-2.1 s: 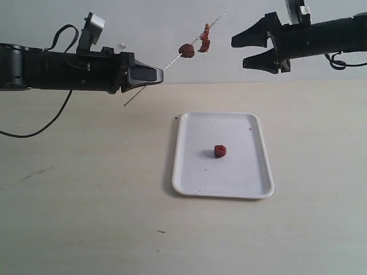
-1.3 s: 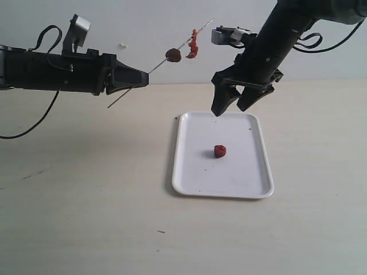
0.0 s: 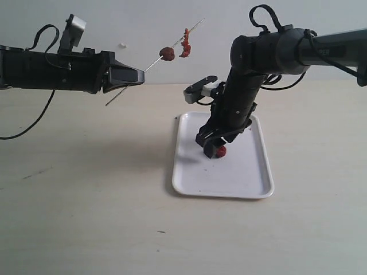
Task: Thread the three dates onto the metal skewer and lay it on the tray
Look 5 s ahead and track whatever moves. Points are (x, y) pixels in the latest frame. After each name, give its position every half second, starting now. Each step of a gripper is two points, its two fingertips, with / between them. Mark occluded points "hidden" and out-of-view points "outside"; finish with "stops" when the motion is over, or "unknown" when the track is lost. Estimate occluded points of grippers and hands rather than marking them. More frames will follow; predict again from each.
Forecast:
thin metal skewer: (155, 62) (155, 62) (155, 62) (156, 65) (156, 79) (155, 103) (156, 114) (159, 113) (159, 111) (159, 110) (158, 107)
round dark red date: (167, 54) (167, 54) (167, 54) (168, 58) (169, 71) (170, 95) (171, 106) (174, 105) (173, 103) (173, 102) (172, 98)
torn red date: (186, 44) (186, 44) (186, 45) (187, 48) (189, 63) (190, 88) (192, 99) (195, 97) (195, 94) (194, 93) (192, 90)
small round red date: (220, 151) (220, 151) (221, 152) (221, 152) (226, 141) (239, 111) (240, 81) (230, 62) (221, 65) (221, 61) (222, 57)
robot's left gripper: (146, 78)/(147, 78) (146, 78)/(147, 78) (146, 78)/(147, 78) (147, 81)/(147, 80) (146, 91)/(147, 91) (144, 116)/(145, 116) (146, 132)/(147, 131) (148, 128)/(148, 128) (148, 126)/(148, 126) (149, 125)/(149, 124) (148, 123)/(148, 123)
robot's right gripper: (206, 157)/(226, 143) (210, 161)/(225, 150) (212, 161)/(223, 153) (213, 161)/(224, 154) (218, 155)/(228, 150) (228, 115)/(239, 114) (231, 78)/(241, 82) (221, 59)/(229, 67) (213, 60)/(219, 70) (214, 57)/(221, 66) (215, 52)/(221, 62)

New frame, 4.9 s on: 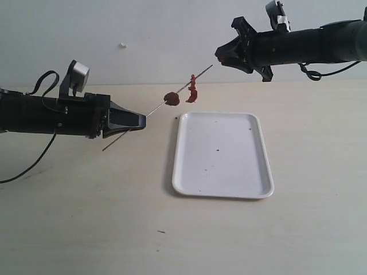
thin metal skewer: (158, 108) (158, 106) (152, 108) (148, 114) (150, 123) (149, 126) (154, 125) (157, 121) (159, 118) (162, 119) (166, 116)
round dark red date: (171, 99) (172, 97) (166, 99) (163, 107) (165, 118) (163, 122) (165, 122) (166, 119) (166, 116) (173, 116) (178, 112)
torn red date: (192, 90) (193, 88) (188, 90) (187, 98) (193, 111) (193, 116) (196, 116) (197, 113) (197, 109) (205, 108) (212, 105)
small round red date: (223, 57) (220, 57) (223, 59) (228, 70) (235, 83) (243, 82) (242, 86) (235, 88) (228, 88) (221, 91) (228, 88)
robot's left gripper: (148, 123)/(148, 123) (148, 122)/(148, 122) (148, 124)/(148, 124) (133, 129)/(133, 129) (129, 144)/(129, 144) (126, 144)/(126, 144) (129, 140)/(129, 141) (129, 136)/(129, 137) (131, 135)/(131, 136) (138, 137)/(138, 138) (142, 132)/(142, 132)
robot's right gripper: (215, 52)/(221, 62) (212, 52)/(218, 62) (208, 52)/(214, 62) (220, 63)/(224, 72) (226, 90)/(232, 97) (232, 78)/(240, 85) (231, 87)/(238, 95) (224, 86)/(231, 94) (218, 85)/(225, 93) (209, 88)/(216, 95) (200, 74)/(215, 92)

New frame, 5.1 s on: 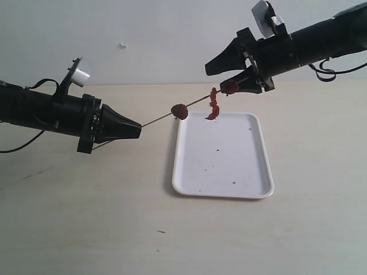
thin metal skewer: (166, 116) (175, 100) (193, 133) (196, 142) (198, 147) (203, 148) (206, 148) (208, 149) stops
round dark red date: (179, 111) (188, 94) (205, 125) (208, 134) (209, 140) (215, 141) (217, 142) (219, 143) (220, 144) stops
torn red date: (213, 105) (213, 84) (221, 118) (224, 126) (226, 129) (229, 130) (231, 131) (232, 132) (233, 132) stops
small round red date: (230, 88) (226, 66) (231, 105) (233, 114) (234, 121) (239, 122) (241, 124) (243, 126) (245, 128) stops
robot's left gripper: (142, 132)/(142, 132) (159, 120)/(160, 120) (184, 146)/(185, 146) (189, 154)/(190, 154) (190, 159)/(191, 159) (181, 158)/(201, 160) (178, 158)/(203, 160) stops
robot's right gripper: (204, 70)/(219, 89) (247, 38)/(252, 50) (252, 38)/(252, 38) (252, 39)/(252, 39) (252, 39)/(252, 39) (252, 39)/(252, 40) (249, 63)/(249, 64) (210, 124)/(210, 124) (204, 141)/(204, 141) (204, 147)/(204, 147) (206, 153)/(206, 153)

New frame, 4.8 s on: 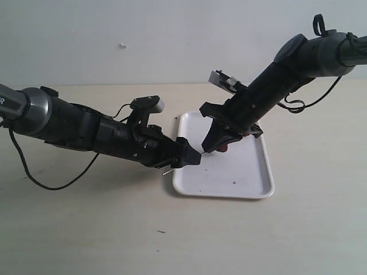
thin metal skewer: (208, 151) (209, 152) (211, 159) (212, 163) stops
robot's left gripper: (177, 159)/(203, 160) (177, 159)/(202, 160) (178, 158)/(202, 160) (168, 130)/(169, 130) (118, 122)/(118, 122) (59, 151)/(60, 151) (0, 185)/(1, 185) outside outside outside outside
robot's right gripper: (203, 151)/(203, 151) (206, 153)/(206, 153) (202, 149)/(203, 149) (212, 99)/(213, 99) (261, 101)/(261, 101) outside outside outside stops

